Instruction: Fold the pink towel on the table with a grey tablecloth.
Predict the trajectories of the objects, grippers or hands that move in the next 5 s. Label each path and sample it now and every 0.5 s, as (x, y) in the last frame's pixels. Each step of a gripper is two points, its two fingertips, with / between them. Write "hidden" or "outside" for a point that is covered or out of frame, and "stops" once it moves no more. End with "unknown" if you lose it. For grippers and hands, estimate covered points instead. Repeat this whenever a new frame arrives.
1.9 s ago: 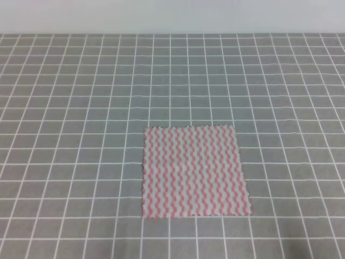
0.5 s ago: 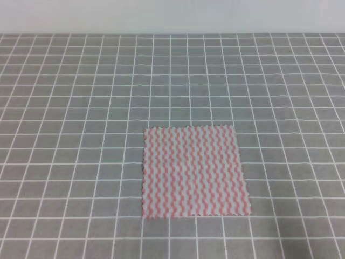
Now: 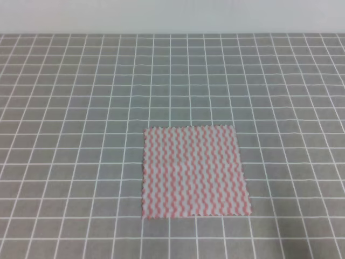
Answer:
left gripper: outside (25, 194)/(27, 227) (79, 179)/(71, 206) (146, 176)/(144, 200) (155, 178)/(152, 199) (163, 180)/(161, 198) (171, 181)/(168, 197) (174, 182)/(170, 197) stops
right gripper: outside outside (316, 202)/(314, 212) (255, 202)/(256, 211) (248, 198)/(251, 209) (241, 195)/(245, 207) (235, 192)/(241, 206) (235, 194)/(241, 209) (234, 195)/(241, 210) (234, 195)/(242, 210) (234, 197)/(244, 212)

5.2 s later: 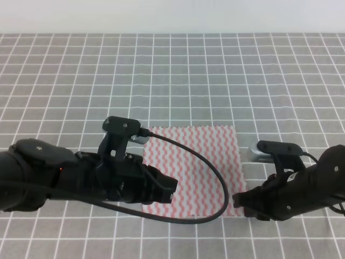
pink zigzag towel: (193, 172) (190, 170) (189, 167) (188, 164) (188, 161) (187, 160) (187, 160) stops
left gripper: (177, 183)/(172, 199) (172, 183)/(167, 205) (170, 190)/(157, 214) (167, 196)/(148, 223) (165, 203)/(139, 233) (162, 204)/(139, 233) (159, 204)/(139, 232) (153, 204)/(137, 231) (156, 211)/(140, 238) (154, 202)/(141, 236) (154, 189)/(150, 220)
right gripper: (233, 198)/(244, 213) (222, 170)/(230, 183) (218, 161)/(227, 173) (214, 152)/(224, 163) (210, 142)/(220, 153) (209, 140)/(220, 151) (209, 138)/(219, 149) (208, 139)/(219, 150) (209, 140)/(219, 151) (209, 141)/(219, 152) (213, 139)/(223, 150)

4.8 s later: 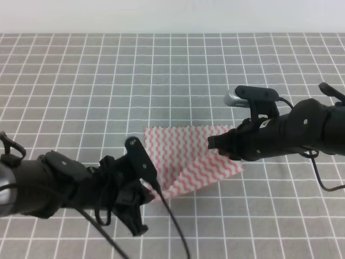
pink zigzag towel: (187, 159) (190, 155) (191, 153) (192, 150) (192, 150) stops
left gripper: (153, 196)/(145, 230) (156, 179)/(157, 206) (155, 163)/(161, 188) (154, 150)/(161, 176) (151, 152)/(160, 176) (151, 147)/(160, 172) (153, 143)/(162, 168) (153, 141)/(162, 166) (153, 140)/(162, 164) stops
right gripper: (209, 141)/(219, 152) (220, 135)/(230, 148) (220, 134)/(231, 146) (227, 129)/(236, 142) (223, 127)/(233, 140) (220, 126)/(230, 139) (221, 122)/(231, 136) stops

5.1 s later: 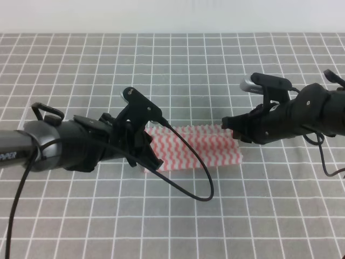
left gripper: (151, 139)/(161, 163) (156, 126)/(160, 144) (158, 104)/(165, 124) (172, 135)/(177, 151) (172, 148)/(177, 163) (172, 148)/(177, 163) (169, 144)/(175, 159) (160, 125)/(172, 141) (161, 114)/(170, 130) (169, 116)/(173, 130) (170, 145)/(174, 154)
right gripper: (222, 122)/(233, 136) (222, 122)/(233, 136) (222, 122)/(233, 136) (222, 122)/(233, 136) (222, 120)/(233, 134) (222, 117)/(232, 131) (218, 113)/(226, 127) (205, 112)/(214, 128) (204, 111)/(213, 126) (205, 112)/(214, 128) (210, 113)/(218, 129)

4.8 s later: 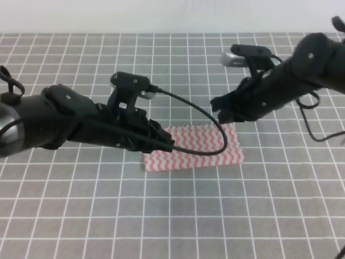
left gripper: (170, 135)/(173, 146) (169, 160)/(175, 167) (166, 153)/(172, 161) (164, 149)/(170, 159) (164, 156)/(169, 167) (163, 159)/(169, 168) (163, 159)/(169, 168) (161, 129)/(164, 137) (163, 126)/(164, 133) (165, 135)/(165, 141) (165, 137)/(165, 142)
right gripper: (211, 103)/(219, 119) (208, 128)/(217, 144) (203, 129)/(209, 145) (199, 132)/(203, 149) (200, 140)/(205, 157) (209, 139)/(216, 158) (222, 135)/(227, 156) (224, 115)/(229, 136) (226, 108)/(231, 128) (225, 113)/(229, 132) (227, 117)/(231, 136)

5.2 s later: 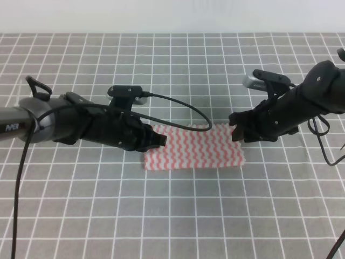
pink zigzag towel: (193, 147) (193, 147) (193, 147) (193, 147) (192, 146) (189, 144) (181, 145) (177, 146) (176, 146) (171, 146) (169, 148)
left gripper: (165, 137)/(165, 142) (165, 137)/(165, 142) (165, 137)/(165, 142) (165, 137)/(165, 142) (165, 137)/(165, 142) (165, 137)/(165, 142) (164, 134)/(164, 140) (159, 125)/(158, 132) (153, 135)/(152, 146) stops
right gripper: (229, 119)/(233, 138) (227, 121)/(231, 141) (226, 123)/(230, 144) (226, 122)/(231, 144) (222, 117)/(227, 140) (215, 103)/(218, 128) (196, 102)/(196, 127) (186, 105)/(187, 127) (183, 104)/(183, 127) (168, 102)/(168, 125) (157, 110)/(157, 132)

